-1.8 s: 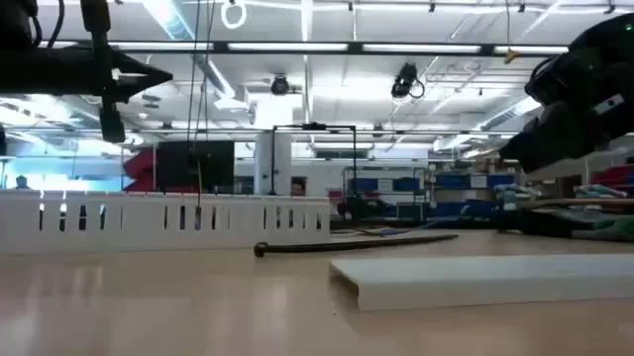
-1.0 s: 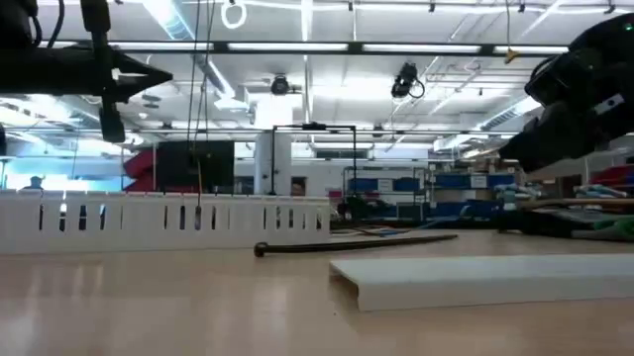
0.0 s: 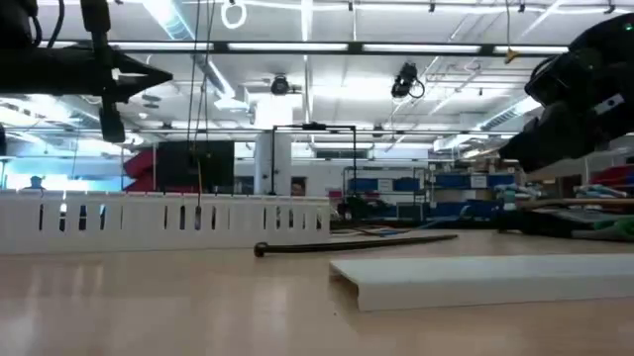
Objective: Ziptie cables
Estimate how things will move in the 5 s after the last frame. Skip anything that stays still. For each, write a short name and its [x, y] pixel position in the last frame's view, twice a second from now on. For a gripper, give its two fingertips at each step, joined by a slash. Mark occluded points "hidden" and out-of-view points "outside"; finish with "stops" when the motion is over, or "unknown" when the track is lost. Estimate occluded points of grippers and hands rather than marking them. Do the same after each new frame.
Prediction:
left gripper: [172, 77]/[172, 75] [172, 77]/[172, 75] [172, 77]/[172, 75] [172, 82]/[172, 79] [172, 83]/[172, 80] [175, 70]/[175, 67] [188, 60]/[187, 56] [193, 76]/[189, 63] [179, 120]/[182, 112] [166, 166]/[175, 162] [196, 166]/[205, 162]
right gripper: [499, 155]/[499, 151] [499, 155]/[499, 151] [498, 154]/[498, 150] [480, 119]/[480, 116] [462, 90]/[462, 87] [442, 80]/[442, 77] [404, 67]/[404, 63] [378, 92]/[380, 79] [377, 87]/[379, 72] [377, 86]/[379, 69] [380, 92]/[383, 76]

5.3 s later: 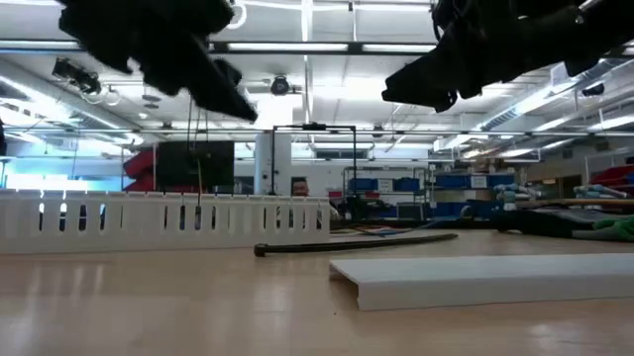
black zip tie: [357, 245] [357, 245] [357, 245] [358, 245] [359, 239] [361, 231] [354, 149] [315, 80] [333, 102] [357, 93] [364, 80]
left gripper: [253, 121]/[257, 116] [270, 196]/[287, 187] [273, 236]/[294, 225] [267, 251]/[284, 241] [269, 245]/[282, 239] [273, 234]/[282, 231] [276, 157]/[284, 154] [229, 97]/[236, 94] [216, 123]/[223, 119] [237, 101]/[244, 97] [249, 92]/[255, 88]
right gripper: [382, 97]/[386, 81] [384, 101]/[388, 87] [386, 104]/[389, 92] [386, 107]/[388, 96] [386, 106]/[386, 95] [385, 105]/[385, 93] [387, 101]/[387, 89] [379, 67]/[380, 46] outside outside [301, 62]/[291, 35]

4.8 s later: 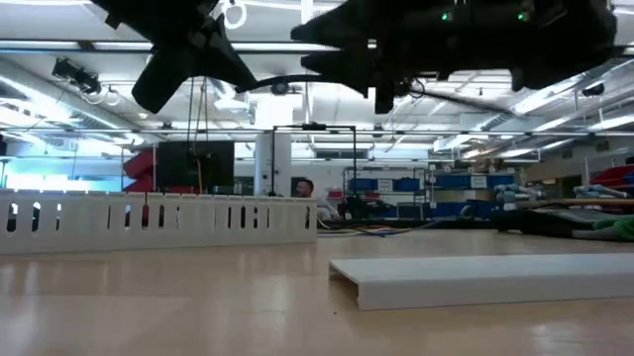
black zip tie: [371, 87] [353, 70] [335, 52] [339, 54] [332, 44] [321, 25] [317, 13] [315, 5] [316, 4] [316, 4] [322, 4]
left gripper: [250, 88]/[257, 84] [247, 98]/[253, 94] [245, 108]/[250, 103] [245, 124]/[250, 119] [259, 117]/[264, 112] [277, 92]/[280, 86] [291, 67]/[293, 61] [301, 50]/[303, 44] [304, 46]/[306, 40] [308, 42]/[310, 36] [293, 48]/[296, 29]
right gripper: [301, 62]/[291, 35] outside outside outside [337, 46]/[327, 34] [330, 41]/[321, 27] [320, 32]/[312, 15] [313, 25]/[307, 8] [312, 20]/[308, 7] [311, 15]/[309, 7] [314, 21]/[313, 14]

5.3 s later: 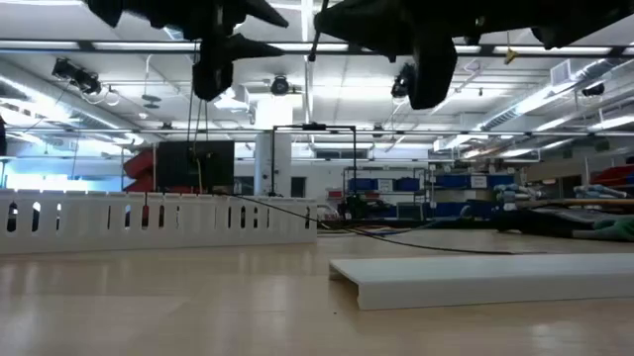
black zip tie: [325, 4] [355, 19] [338, 16] [321, 14] [305, 12] [306, 11] [307, 10] [292, 10] [299, 43] [329, 38] [327, 38]
left gripper: [284, 52]/[288, 26] [297, 81]/[301, 52] [303, 81]/[305, 52] [308, 81]/[309, 52] [313, 81]/[313, 52] [314, 77]/[312, 56] [314, 73]/[311, 60] [311, 65]/[310, 59] [315, 55]/[314, 50] [320, 47]/[319, 42] [316, 50]/[316, 45]
right gripper: [315, 25]/[315, 19] [311, 81]/[311, 76] [309, 79]/[309, 74] [307, 77]/[307, 72] [305, 75]/[305, 70] [303, 70]/[303, 65] [301, 65]/[301, 59] [297, 64]/[297, 58] [297, 69]/[298, 42] [302, 54]/[305, 16] [302, 50]/[306, 20]

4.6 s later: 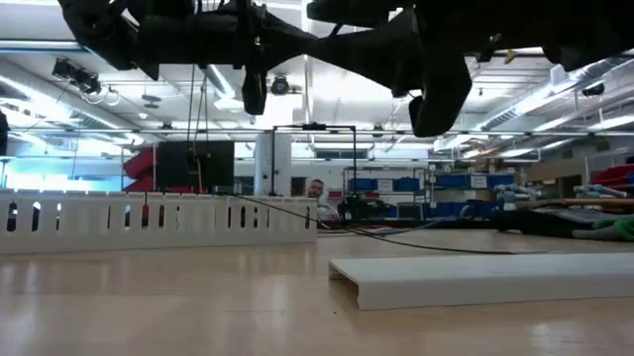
black zip tie: [335, 30] [325, 40] [323, 42] [322, 42] [322, 42] [313, 43] [302, 47] [302, 52] [302, 56] stops
left gripper: [321, 45]/[320, 41] [315, 51]/[315, 46] [316, 56]/[316, 52] [316, 58]/[316, 54] [315, 60]/[315, 55] [317, 41]/[316, 36] [317, 22]/[316, 17] [317, 17]/[317, 12] stops
right gripper: [303, 48]/[307, 11] [302, 50]/[306, 22] [305, 51]/[306, 24] [306, 47]/[307, 28] [307, 42]/[307, 32] [308, 21]/[308, 16] [306, 4]/[306, 0] [296, 15]/[297, 9] [289, 24]/[290, 18] [287, 31]/[288, 24] [287, 31]/[288, 25]

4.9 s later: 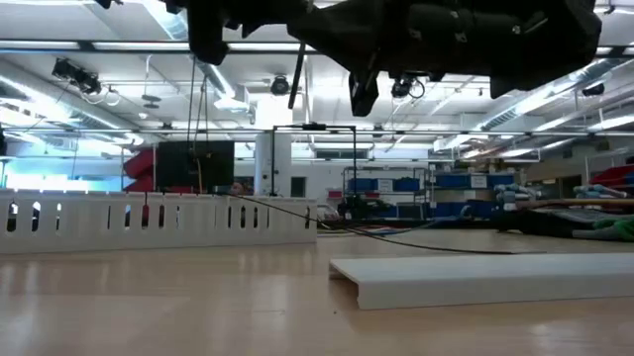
black zip tie: [300, 58] [300, 59] [299, 60] [298, 61] [296, 61] [295, 62] [293, 64] [292, 65] [290, 63] [285, 58] [277, 73]
left gripper: [316, 15]/[316, 10] [315, 16]/[315, 12] [314, 19]/[314, 14] [312, 23]/[312, 18] [309, 28]/[309, 23] [307, 30]/[307, 25] [305, 36]/[305, 30] [302, 38]/[302, 33] [301, 39]/[301, 33] [301, 36]/[302, 30] [295, 58]/[297, 51]
right gripper: [287, 31]/[288, 25] [287, 31]/[288, 25] [286, 31]/[287, 25] [285, 29]/[286, 23] [283, 27]/[284, 21] [283, 29]/[284, 23] [282, 31]/[283, 25] [282, 32]/[283, 26] [283, 43]/[285, 30] [284, 62]/[288, 34] [288, 81]/[290, 51]

